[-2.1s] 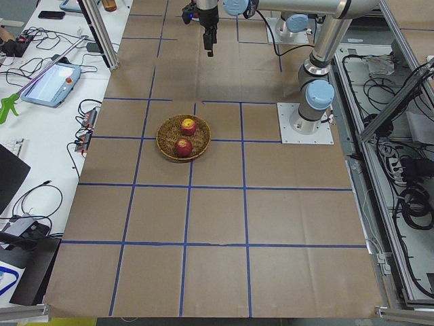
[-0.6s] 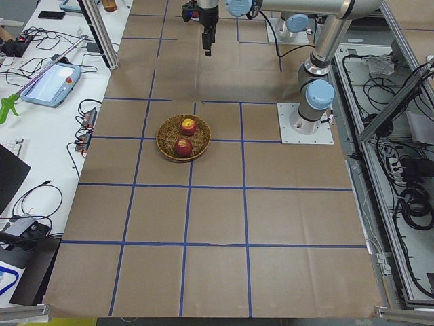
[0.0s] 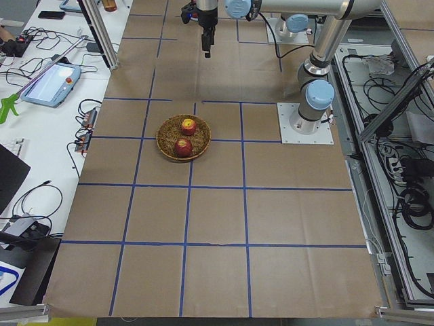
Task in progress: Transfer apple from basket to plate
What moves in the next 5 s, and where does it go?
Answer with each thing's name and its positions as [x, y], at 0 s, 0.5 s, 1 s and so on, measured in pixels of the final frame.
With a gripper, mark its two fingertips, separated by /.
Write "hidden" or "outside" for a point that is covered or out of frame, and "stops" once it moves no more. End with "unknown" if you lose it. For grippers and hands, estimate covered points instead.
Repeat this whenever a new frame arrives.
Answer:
red and yellow apple: [189, 126] [189, 126] [189, 126] [189, 126] [189, 126] [187, 118] [185, 109] [186, 98] [191, 85] [195, 71] [197, 65]
left gripper (near arm): [207, 57]/[203, 50] [196, 75]/[192, 69] [187, 93]/[183, 88] [182, 111]/[182, 105] [177, 129]/[180, 123] [177, 124]/[179, 118] [177, 115]/[178, 109] [179, 104]/[179, 99] [184, 90]/[183, 85] [190, 76]/[188, 72] [191, 68]/[189, 64]

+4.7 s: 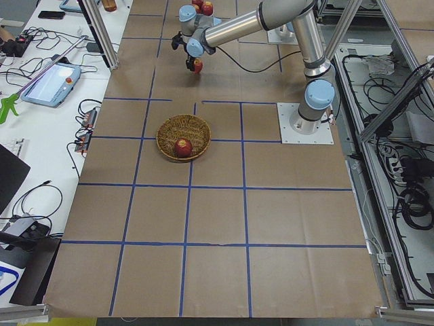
left gripper (near arm): [192, 71]/[189, 67] [191, 67]/[188, 62] [190, 63]/[187, 58] [190, 60]/[186, 55] stops
right gripper (far arm): outside outside outside outside outside outside [194, 42]/[195, 37] [195, 52]/[197, 46] [196, 62]/[198, 55] [195, 65]/[198, 59] [194, 57]/[196, 51]

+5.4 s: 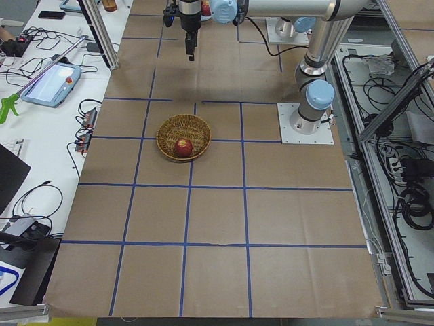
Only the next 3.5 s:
left gripper (near arm): [191, 60]/[188, 54] [198, 60]/[195, 54] [205, 59]/[202, 53] [207, 60]/[204, 54] [210, 60]/[206, 54] stops

